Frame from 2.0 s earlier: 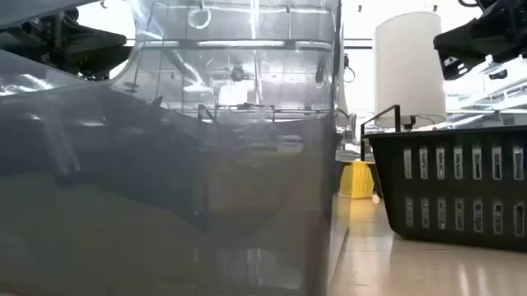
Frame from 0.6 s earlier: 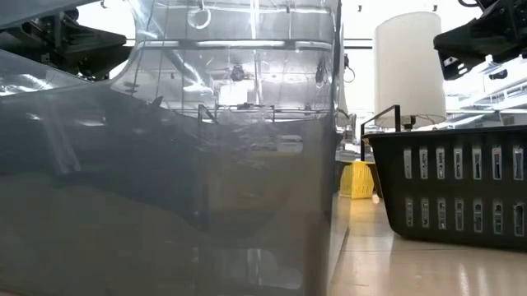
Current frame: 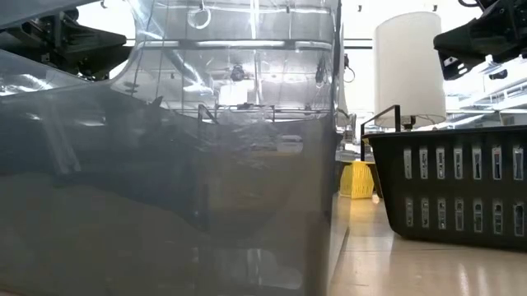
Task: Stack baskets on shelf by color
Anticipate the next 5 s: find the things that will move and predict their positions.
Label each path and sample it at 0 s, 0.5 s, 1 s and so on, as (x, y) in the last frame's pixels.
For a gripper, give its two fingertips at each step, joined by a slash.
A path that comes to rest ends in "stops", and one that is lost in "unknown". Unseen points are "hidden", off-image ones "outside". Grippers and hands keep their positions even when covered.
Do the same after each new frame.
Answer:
robot's left gripper: (132, 45)/(123, 35) (132, 46)/(122, 34) (115, 39)/(103, 16) (102, 5)/outside (26, 79)/(16, 63) outside outside outside outside outside outside

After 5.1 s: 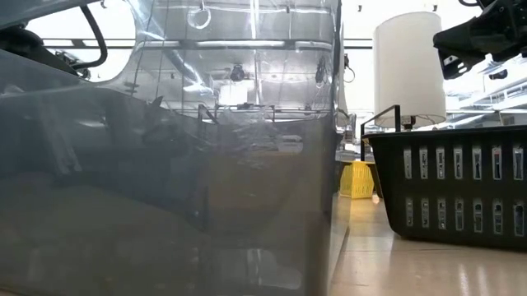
translucent gray bin: hidden (25, 90) (74, 53) (111, 74) (128, 92) (119, 119) (115, 143) (112, 153) (110, 158) (109, 163) (109, 163)
robot's left gripper: outside outside (119, 55)/(119, 55) (152, 72)/(151, 72) (159, 89)/(158, 89) (137, 113)/(137, 113) (131, 119)/(130, 119) (140, 122)/(130, 119) (142, 119)/(126, 115) (155, 116)/(140, 115) (181, 115)/(168, 114)

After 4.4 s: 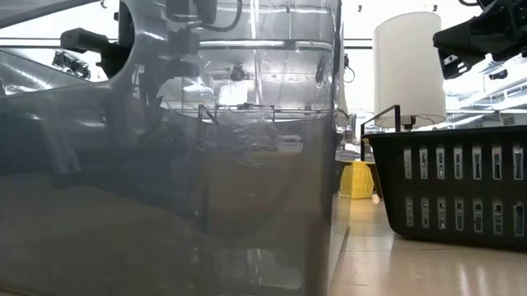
translucent gray bin: (165, 152) (165, 152) (165, 152) (165, 152) (165, 152) (165, 152) (165, 152) (165, 152) (162, 153) (147, 159) (120, 175)
robot's left gripper: (149, 116)/(133, 115) (179, 114)/(166, 113) (175, 146)/(152, 148) (178, 141)/(170, 142) (183, 118)/(181, 113) (159, 102)/(159, 88) (166, 92)/(176, 66) (174, 86)/(184, 66) (155, 107)/(166, 85) (146, 131)/(151, 120) (99, 136)/(96, 136)
robot's right gripper: (433, 40)/(431, 42) (433, 40)/(431, 42) (433, 40)/(431, 42) (433, 40)/(431, 42) (433, 40)/(431, 42) (433, 39)/(431, 40) (432, 34)/(430, 36) (432, 33)/(430, 34) (432, 32)/(430, 33) stops

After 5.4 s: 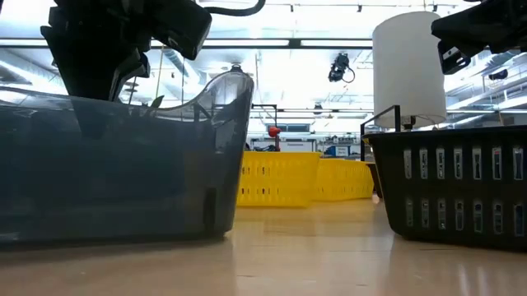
translucent gray bin: (107, 166) (84, 97) (84, 60) (118, 71) (104, 99) (84, 127) (83, 141) (82, 146) (82, 146) (82, 146) (109, 148)
translucent gray bin: (109, 163) (109, 163) (109, 163) (109, 163) (105, 164) (83, 165) (83, 165) (83, 165) (83, 165) (83, 165) (108, 166)
robot's left gripper: (94, 140)/(94, 140) (93, 73)/(93, 73) (118, 44)/(118, 44) (143, 60)/(142, 60) (128, 88)/(128, 88) (113, 101)/(112, 100) (110, 101)/(109, 96) (64, 84)/(43, 75) (37, 87)/outside (26, 125)/outside (57, 135)/(12, 137)

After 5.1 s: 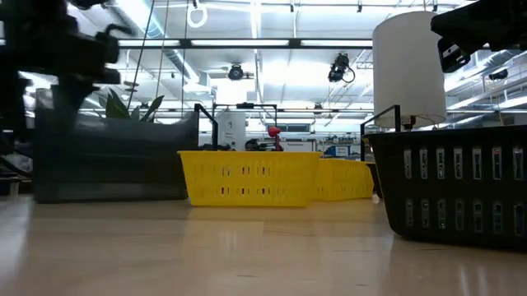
translucent gray bin: (115, 148) (119, 148) (122, 149) (125, 149) (121, 115) (220, 47) (286, 49) (284, 58) (297, 38) (251, 77) (245, 118)
translucent gray bin: (114, 166) (118, 166) (121, 166) (124, 165) (122, 132) (226, 58) (288, 56) (285, 64) (299, 45) (254, 84) (246, 127)
robot's left gripper: (71, 140)/(34, 143) (79, 148)/(52, 149) (79, 146)/(47, 148) (59, 148)/(56, 148) (80, 88)/(78, 87) (237, 5)/(237, 5) (291, 38)/(291, 38) (290, 43)/(290, 43) (295, 34)/(295, 34) (258, 74)/(258, 74) (250, 117)/(250, 117)

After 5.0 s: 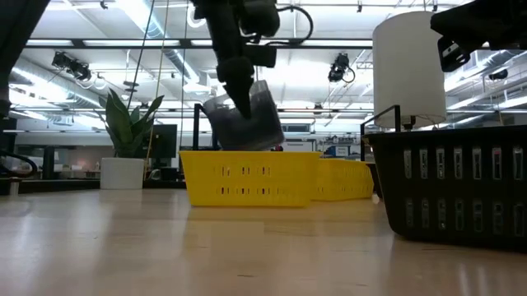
translucent gray bin: (245, 118) (239, 131) (236, 135) stops
translucent gray bin: (246, 127) (240, 141) (237, 145) stops
yellow slotted basket: (249, 178) (249, 178) (249, 178) (249, 178) (249, 178) (249, 178) (249, 178) (249, 178) (244, 178) (223, 178) (212, 178)
yellow slotted basket: (328, 179) (328, 179) (328, 179) (328, 179) (328, 179) (328, 179) (328, 179) (328, 179) (320, 179) (283, 179) (278, 179)
robot's left gripper: (250, 117)/(250, 117) (243, 128)/(243, 128) (240, 127)/(240, 128) (239, 127)/(239, 129) (244, 109)/(244, 110) (294, 85)/(294, 79) (310, 96)/(315, 86) (313, 99)/(314, 100) (304, 159)/(306, 162) (286, 164)/(284, 163) (272, 155)/(268, 150)

